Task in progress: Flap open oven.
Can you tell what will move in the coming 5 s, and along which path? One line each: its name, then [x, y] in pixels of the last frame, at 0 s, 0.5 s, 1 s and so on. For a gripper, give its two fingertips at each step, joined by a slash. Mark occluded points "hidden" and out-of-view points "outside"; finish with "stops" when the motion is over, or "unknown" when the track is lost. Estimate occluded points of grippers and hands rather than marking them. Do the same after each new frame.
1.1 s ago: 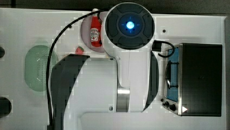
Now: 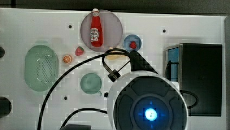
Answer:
blue oven door with black handle: [172, 74] [172, 74] [172, 74] [172, 74] [172, 74] [172, 74] [172, 74] [172, 74] [170, 74] [159, 74] [153, 73]
gripper: [130, 94]/[123, 86] [135, 91]/[129, 85] [158, 83]/[151, 80] [174, 78]/[167, 76] [182, 79]/[175, 77] [179, 78]/[173, 77] [181, 78]/[175, 77] [174, 75]/[168, 75] [167, 74]/[161, 74] [151, 73]/[146, 73] [141, 77]/[137, 78]

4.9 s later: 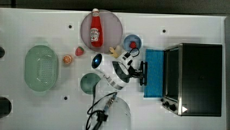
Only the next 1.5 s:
gripper: [142, 76]/[138, 77] [140, 77]/[136, 77] [125, 67]/[121, 65] [116, 56]/[112, 51]

